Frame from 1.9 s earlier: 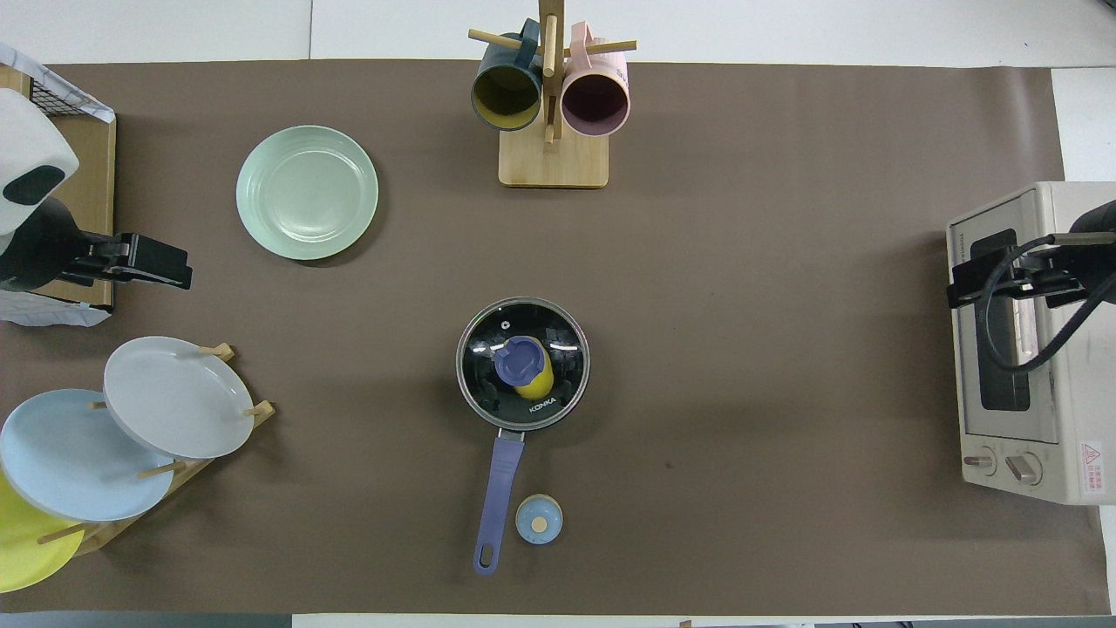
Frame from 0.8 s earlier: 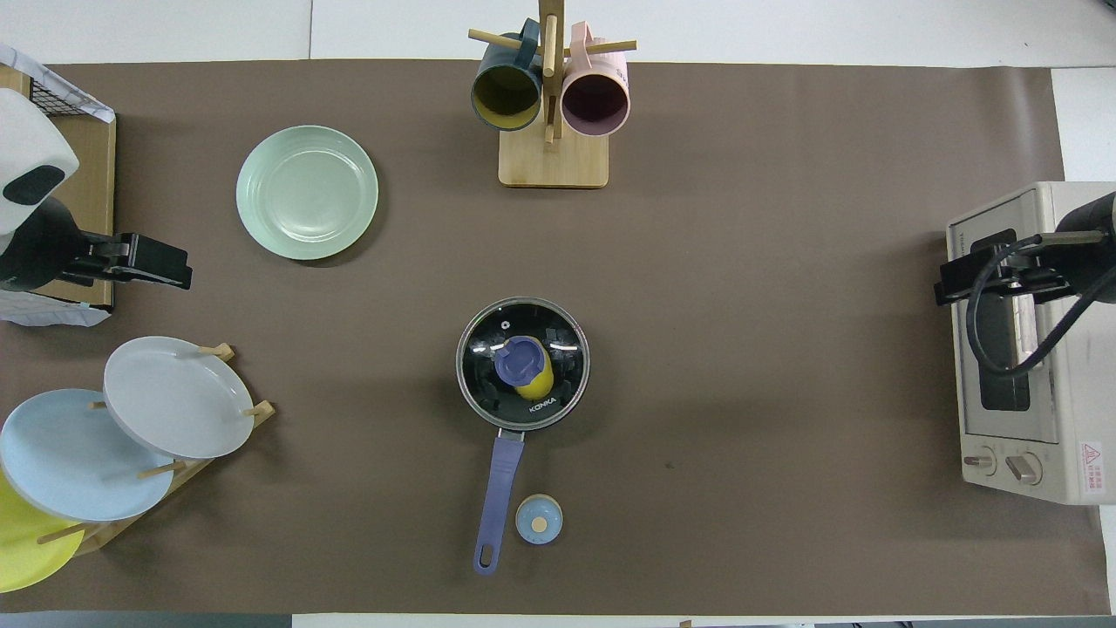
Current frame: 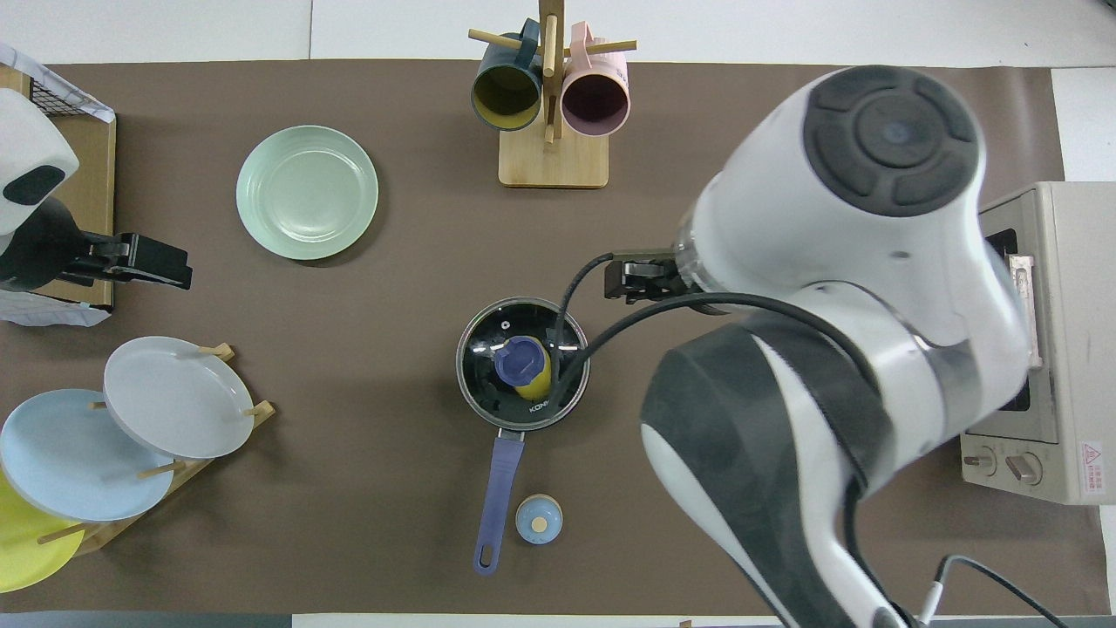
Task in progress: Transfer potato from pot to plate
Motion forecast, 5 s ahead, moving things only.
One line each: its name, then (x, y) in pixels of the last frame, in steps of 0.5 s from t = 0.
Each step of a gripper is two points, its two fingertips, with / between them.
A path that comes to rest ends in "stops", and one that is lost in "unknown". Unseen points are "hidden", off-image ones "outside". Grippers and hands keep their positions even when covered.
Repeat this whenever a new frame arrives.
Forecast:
glass lid with blue knob: (523, 363) (523, 363) hidden (523, 363) (523, 363) (523, 363) (524, 361) (525, 359) hidden hidden (735, 270)
robot's left gripper: (181, 276)/(89, 274) (181, 276)/(89, 274) (181, 276)/(89, 274) (181, 276)/(89, 274) (181, 276)/(88, 274) (181, 276)/(88, 274) (181, 276)/(88, 274) (181, 276)/(88, 274) (185, 275)/(93, 272) (264, 263)/(172, 264) (412, 299)/(327, 304)
robot's right gripper: (727, 295)/(638, 293) (584, 301)/(502, 295) (541, 327)/(468, 326) (544, 350)/(475, 351) (550, 358)/(483, 359) (551, 360)/(489, 362) (547, 359)/(497, 362) (551, 349)/(502, 352) (582, 320)/(533, 324) (648, 278)/(598, 289) (773, 229)/(725, 245)

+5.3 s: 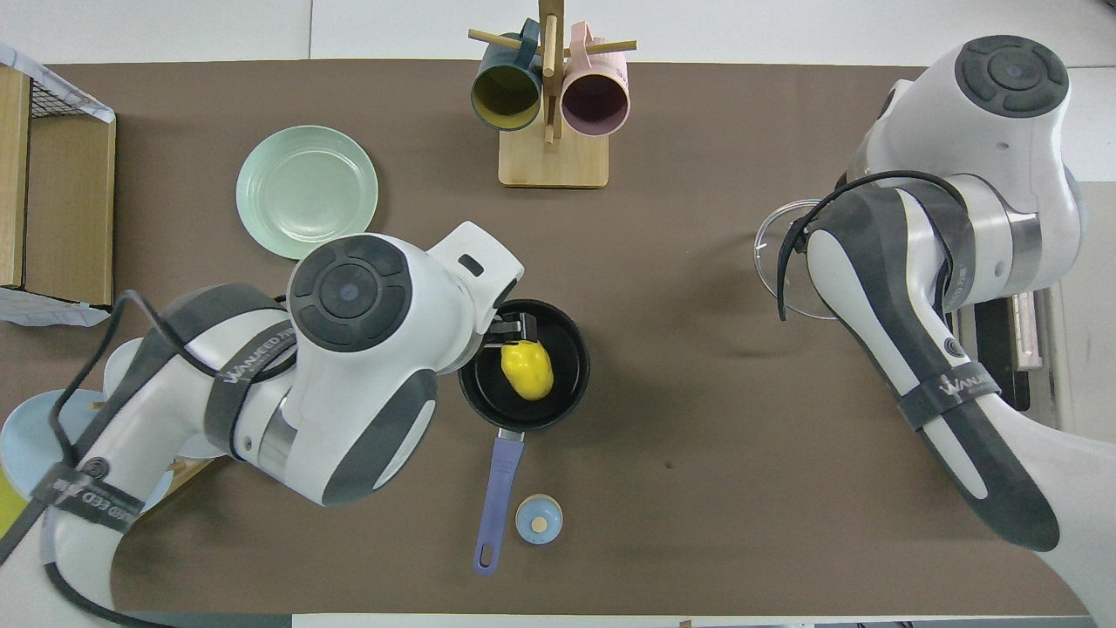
glass lid with blue knob: (816, 258) (831, 261) (837, 281) stops
yellow potato: (527, 366) (527, 366) (527, 366) hidden hidden hidden hidden hidden (412, 264) (310, 179) (283, 160)
robot's left gripper: (510, 333)/(435, 338) (549, 349)/(483, 354) (558, 358)/(494, 365) (562, 372)/(500, 379) (561, 372)/(499, 380) (552, 372)/(511, 377) (551, 369)/(510, 374) (535, 350)/(490, 358) (434, 254)/(385, 264) (313, 175)/(267, 179) (304, 171)/(263, 170)
robot's right gripper: (850, 225)/(805, 243) (858, 232)/(817, 252) (865, 255)/(826, 275) (878, 252)/(821, 280) (940, 240)/(866, 261) (1029, 278)/(937, 289) (1057, 287)/(963, 295) (1057, 303)/(963, 310) (1079, 304)/(984, 308) stops

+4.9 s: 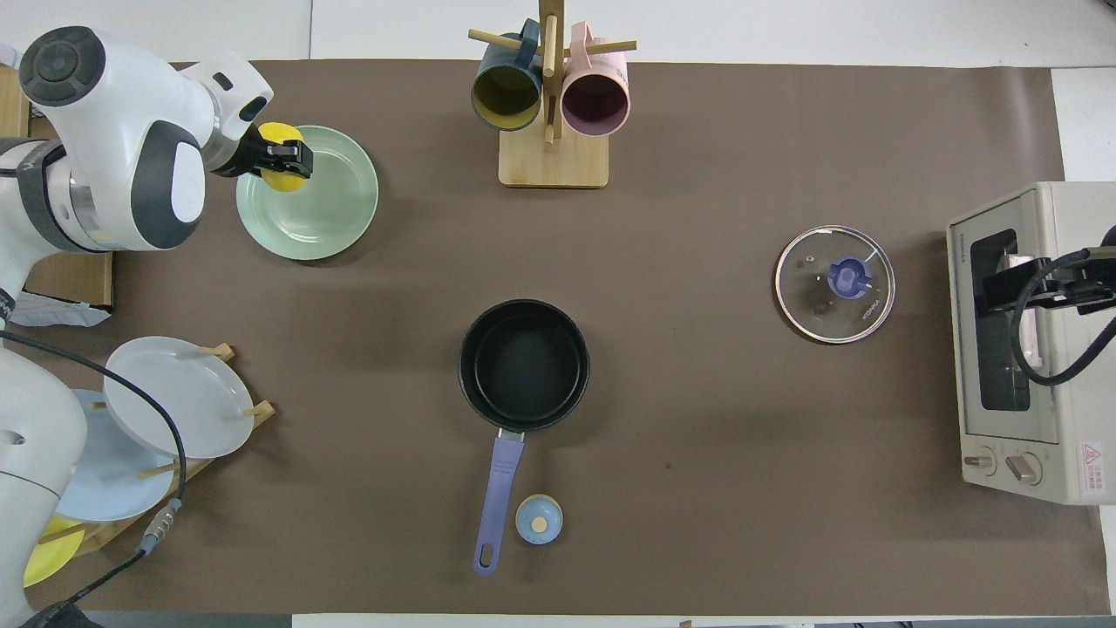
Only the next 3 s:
yellow potato: (281, 155) (291, 183) stops
robot's left gripper: (303, 167)/(261, 167) (310, 196)/(271, 194) (305, 198)/(254, 196) (265, 187)/(200, 187) (185, 194)/(104, 198) (129, 284)/(31, 288) (152, 291)/(58, 294)

